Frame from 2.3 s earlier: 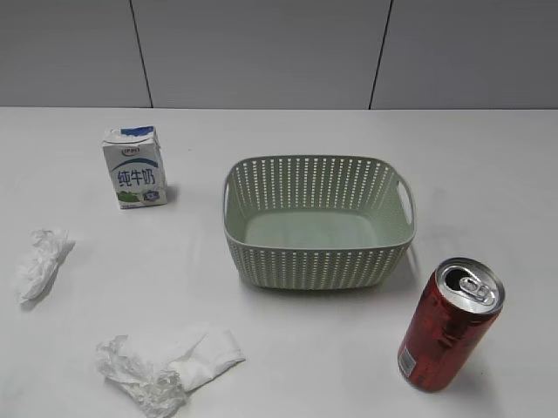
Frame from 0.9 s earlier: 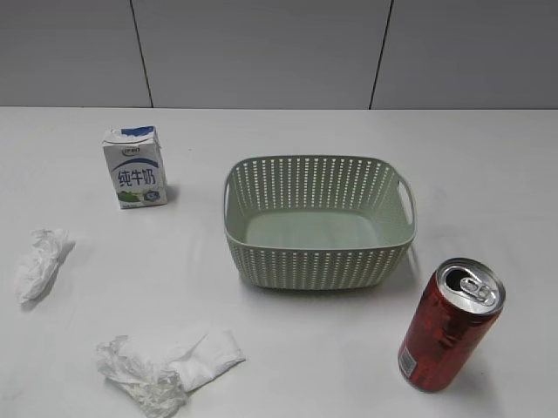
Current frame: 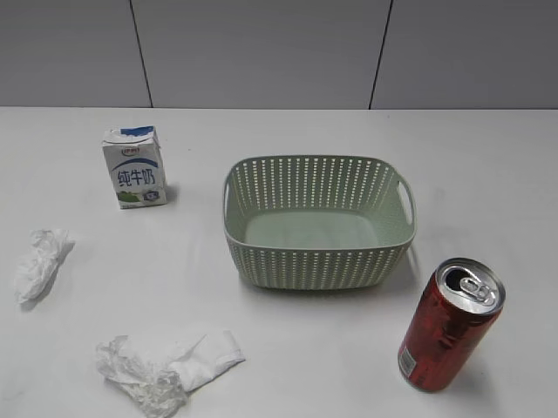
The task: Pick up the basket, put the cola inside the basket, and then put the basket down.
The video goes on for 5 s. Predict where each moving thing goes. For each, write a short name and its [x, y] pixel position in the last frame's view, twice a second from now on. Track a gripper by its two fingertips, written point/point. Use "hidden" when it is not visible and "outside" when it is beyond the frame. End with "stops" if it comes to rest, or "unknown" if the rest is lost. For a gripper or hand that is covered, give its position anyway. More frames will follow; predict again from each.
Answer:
green perforated plastic basket: [319, 222] [319, 222] [319, 222] [319, 222] [319, 222] [317, 223] [306, 207] [281, 192] [247, 220] [225, 262] [229, 255]
robot's left gripper: outside outside outside [156, 134]/[206, 141] [200, 208]/[245, 212] [221, 219]/[234, 220] [218, 215]/[218, 215] [196, 158]/[196, 158] [131, 227]/[131, 227] [124, 257]/[124, 257] [129, 252]/[129, 252]
robot's right gripper: outside outside outside outside outside outside outside outside outside outside [530, 234]/outside

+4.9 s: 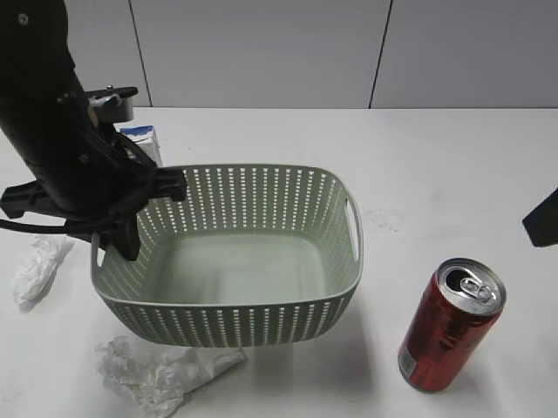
green perforated plastic basket: [229, 255] [230, 254] [230, 254] [230, 254] [229, 255] [228, 256] [226, 261] [227, 260] [239, 252] stops
red cola can: [451, 325] [452, 325] [463, 319] [473, 312] stops
robot's left gripper: [129, 252]/[129, 252] [130, 252]/[130, 252] [130, 252]/[130, 252] [130, 252]/[130, 252] [130, 253]/[130, 253] [128, 253]/[128, 253] [125, 257]/[125, 257] [126, 257]/[126, 257] [143, 252]/[143, 252] [149, 250]/[149, 250] [150, 251]/[150, 251]
robot's right gripper: [542, 227]/outside [475, 285]/[514, 279] [469, 286]/[509, 282] [498, 191]/[540, 184] outside outside outside outside outside outside [481, 234]/[537, 224]

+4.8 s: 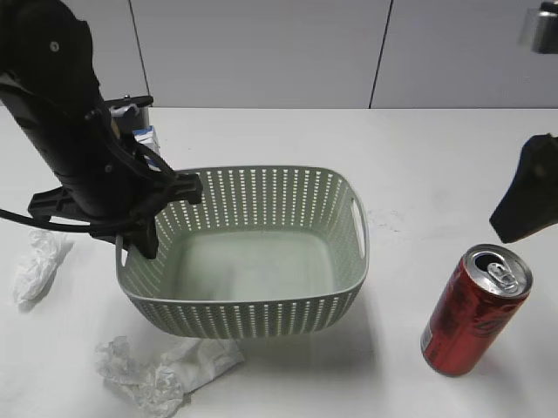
red cola can: [475, 310] [476, 310] [479, 310] [482, 308] [489, 268] [503, 107] [413, 105] [306, 167] [285, 232] [293, 235] [298, 230]
robot's left gripper: [150, 251]/[150, 251] [150, 251]/[150, 251] [149, 252]/[149, 252] [150, 252]/[150, 252] [147, 256]/[147, 256] [146, 257]/[146, 257] [147, 256]/[147, 256] [150, 257]/[150, 257] [150, 257]/[150, 257] [148, 260]/[148, 260] [152, 264]/[152, 264]
robot's right gripper: [513, 223]/outside [469, 244]/[525, 236] [457, 286]/[511, 278] [460, 302]/[507, 295] [471, 260]/[516, 251] [499, 82]/[547, 73] [394, 75]/[440, 64] [275, 156]/[320, 138] [266, 215]/[313, 190] [253, 180]/[303, 156] [335, 81]/[388, 71]

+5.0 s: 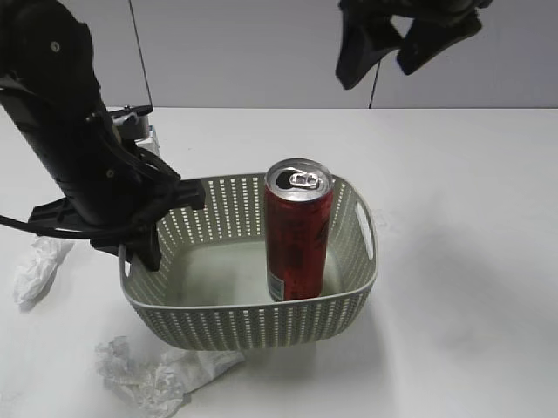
green perforated plastic basket: [248, 261] [247, 265] [247, 266] [247, 266] [247, 263] [256, 240] [283, 193] [298, 201] stops
red cola can: [298, 230] [297, 234] [297, 234] [297, 234] [297, 233] [304, 212] [324, 171] [332, 179] stops
robot's left gripper: [152, 264]/[152, 264] [150, 268]/[150, 268] [150, 268]/[150, 268] [150, 268]/[150, 268] [149, 268]/[149, 268] [158, 241]/[158, 241] [199, 193]/[199, 193] [221, 204]/[221, 204] [209, 209]/[231, 209] [196, 133]/[237, 131] outside
robot's right gripper: [346, 77]/[399, 68] [517, 98]/outside outside outside outside stops

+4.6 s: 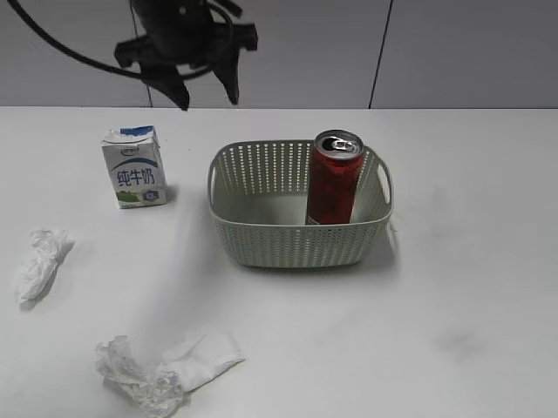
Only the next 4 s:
robot's left gripper: [187, 107]/[230, 104] outside outside outside stops

